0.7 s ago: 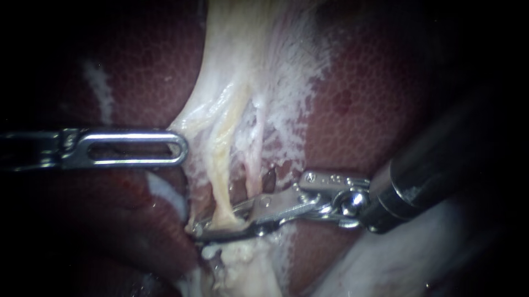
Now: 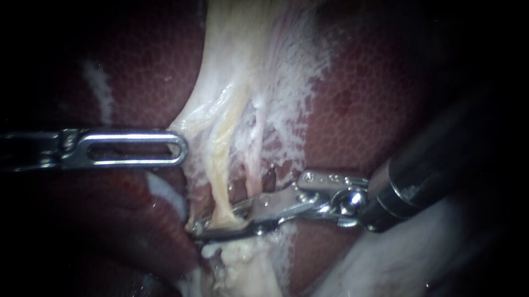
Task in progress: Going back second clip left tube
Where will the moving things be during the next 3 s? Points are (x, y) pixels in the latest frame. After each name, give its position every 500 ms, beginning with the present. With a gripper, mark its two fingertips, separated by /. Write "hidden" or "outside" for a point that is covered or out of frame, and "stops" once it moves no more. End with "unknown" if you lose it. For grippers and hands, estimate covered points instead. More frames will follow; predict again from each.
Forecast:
white surgical clip: (221, 228) (225, 218) (224, 219) (225, 221) (225, 221) (229, 221) (234, 221)
yellowish tube: (221, 165) (223, 158) (223, 158) (223, 158) (223, 158) (229, 159) (237, 160)
left gripper: (188, 148)/(184, 151) (188, 148)/(184, 151) (188, 148)/(184, 151) (188, 148)/(184, 152) (188, 148)/(184, 152) (196, 152)/(192, 155) (207, 157)/(203, 158)
right gripper: (193, 226)/(195, 236) (206, 207)/(210, 257) (211, 201)/(220, 250) (246, 196)/(254, 249) (306, 152)/(315, 208) (321, 135)/(330, 194) (322, 133)/(331, 193)

